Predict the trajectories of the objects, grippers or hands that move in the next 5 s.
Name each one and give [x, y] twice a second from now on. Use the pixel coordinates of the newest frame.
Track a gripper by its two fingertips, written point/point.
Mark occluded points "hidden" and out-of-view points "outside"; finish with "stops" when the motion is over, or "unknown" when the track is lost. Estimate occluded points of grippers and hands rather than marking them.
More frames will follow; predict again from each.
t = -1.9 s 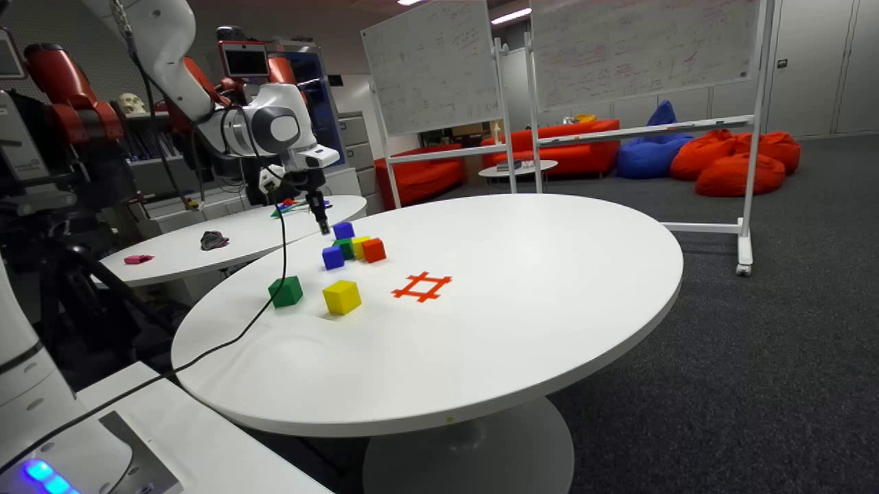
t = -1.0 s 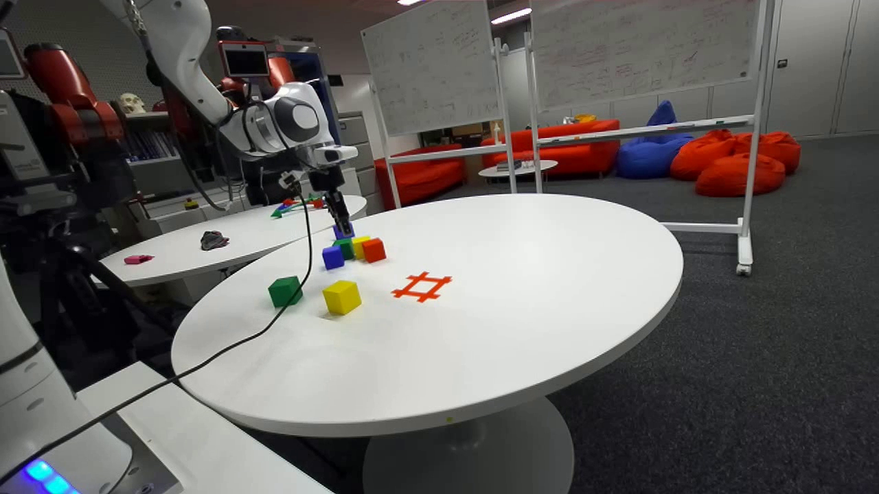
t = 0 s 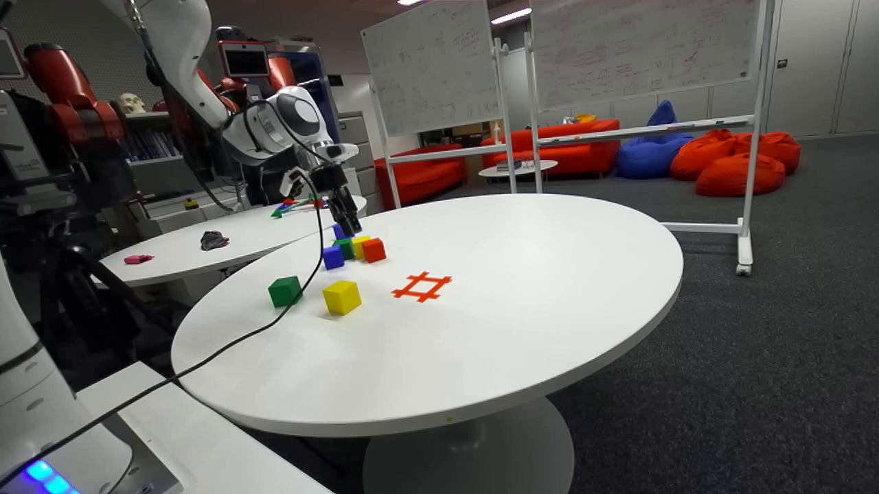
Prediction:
gripper: [360, 232]/[351, 235] [362, 231]/[352, 236] [365, 235]/[355, 240] [377, 244]/[366, 248] [380, 244]/[369, 249] [374, 248]/[362, 254] [364, 254]/[352, 263] [364, 254]/[351, 263] [358, 255]/[336, 264] stops

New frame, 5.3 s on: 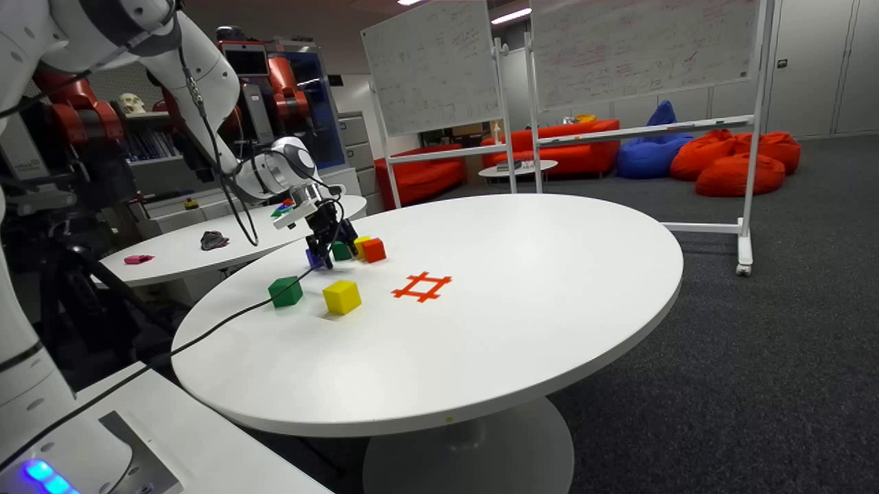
gripper: [356, 257]/[332, 266] [352, 255]/[327, 265] [352, 255]/[328, 265] [356, 245]/[337, 255] [352, 242]/[334, 253] [352, 243]/[333, 254] [350, 245]/[340, 251] [346, 246]/[346, 247] [352, 246]/[352, 246] [366, 239]/[365, 239] [365, 231]/[363, 232]

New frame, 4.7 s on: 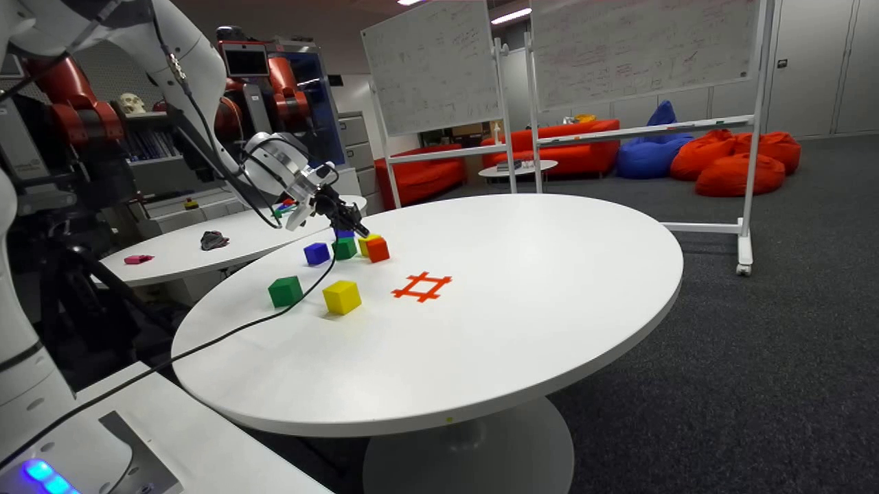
gripper: [368, 235]/[368, 235] [358, 230]/[353, 234] [339, 239]/[325, 248] [342, 247]/[339, 249] [353, 243]/[352, 243] [358, 240]/[358, 240] [360, 237]/[359, 237] [360, 237]/[359, 237] [367, 237]/[367, 237] [382, 230]/[381, 230] [381, 230]/[381, 230]

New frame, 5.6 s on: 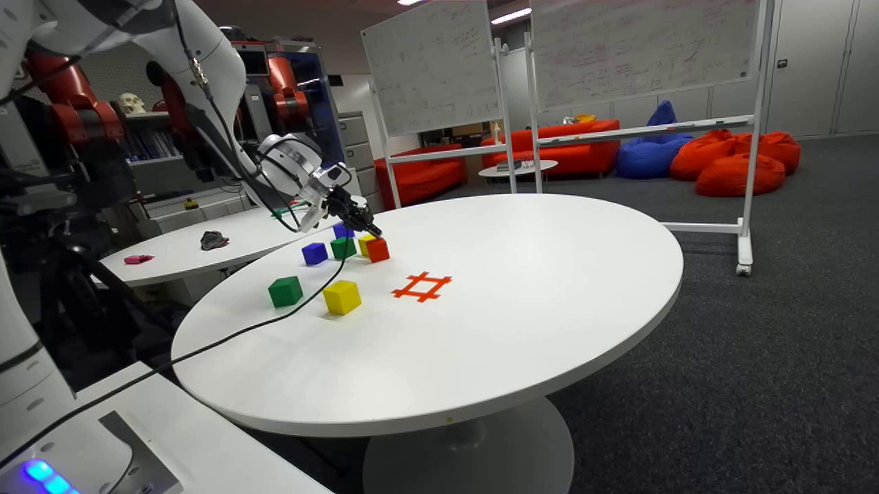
gripper: [380, 234]/[380, 234] [380, 234]/[379, 234] [367, 230]/[367, 230] [365, 230]/[365, 230] [363, 231]/[363, 231] [340, 236]/[340, 236] [336, 237]/[336, 237] [339, 236]/[338, 236] [342, 235]/[342, 235] [348, 236]/[348, 236] [352, 238]/[352, 238]

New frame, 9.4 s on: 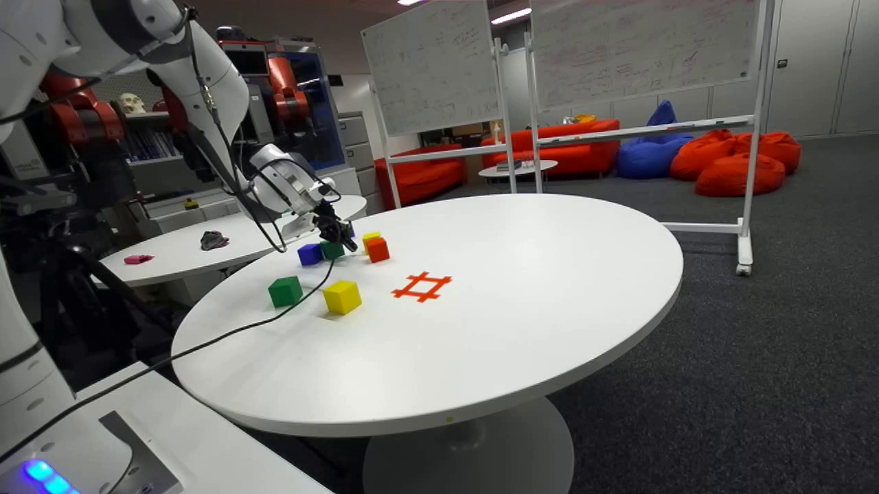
gripper: [355, 248]/[355, 248] [364, 251]/[364, 251] [375, 260]/[375, 260] [376, 263]/[376, 263] [376, 263]/[376, 263] [371, 262]/[370, 262] [362, 257]/[362, 257] [366, 247]/[366, 247] [370, 243]/[369, 243] [375, 244]/[375, 244] [386, 249]/[386, 250]

